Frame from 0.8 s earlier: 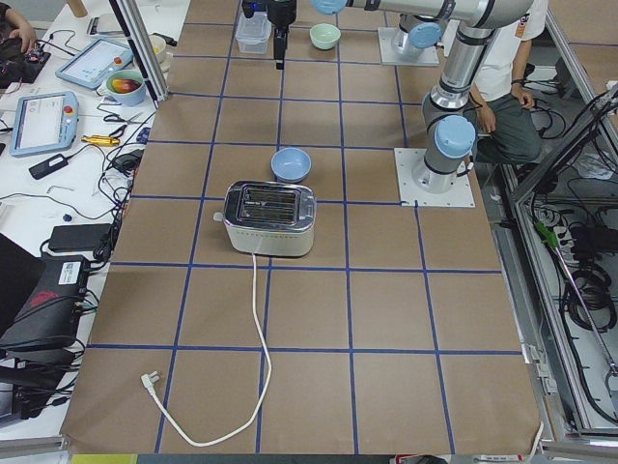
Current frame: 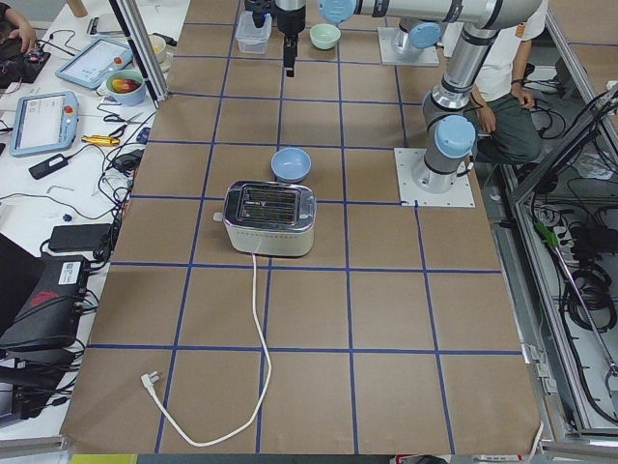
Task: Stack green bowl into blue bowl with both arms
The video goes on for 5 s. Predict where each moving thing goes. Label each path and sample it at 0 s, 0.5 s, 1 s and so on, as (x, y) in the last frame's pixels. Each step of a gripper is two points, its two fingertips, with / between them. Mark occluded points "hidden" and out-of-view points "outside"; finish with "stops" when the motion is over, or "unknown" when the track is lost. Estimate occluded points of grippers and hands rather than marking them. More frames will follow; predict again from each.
blue bowl: (291, 164) (291, 164) (291, 165) (291, 167) (287, 152) (281, 130) (279, 114) (281, 106) (283, 99) stops
green bowl: (324, 36) (324, 36) (324, 36) (324, 36) (324, 36) (324, 36) (324, 36) (324, 36) (324, 36) (319, 34) (307, 29)
left gripper: (290, 76)/(290, 71) (291, 116)/(291, 110) (293, 147)/(293, 141) (293, 159)/(293, 154) (289, 147)/(289, 142) (282, 121)/(282, 118) (277, 104)/(277, 101) (274, 96)/(274, 93) (271, 89)/(271, 84) (273, 83)/(273, 78) (284, 81)/(284, 76)
right gripper: outside outside outside outside outside outside outside outside outside (319, 26)/(319, 23) (306, 21)/(306, 18)

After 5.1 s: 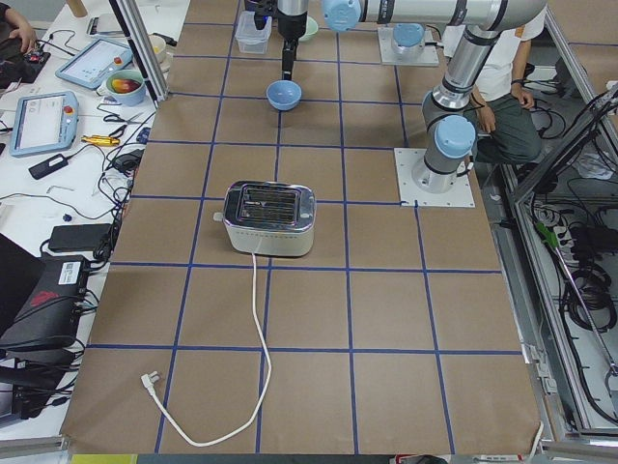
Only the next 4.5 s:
green bowl: (303, 28) (289, 50) (282, 64) (284, 82) (285, 89) stops
right gripper: (302, 19)/(302, 16) (288, 40)/(288, 37) (283, 54)/(283, 51) (286, 71)/(286, 68) (286, 70)/(286, 67) (284, 61)/(284, 56) (284, 57)/(284, 53) stops

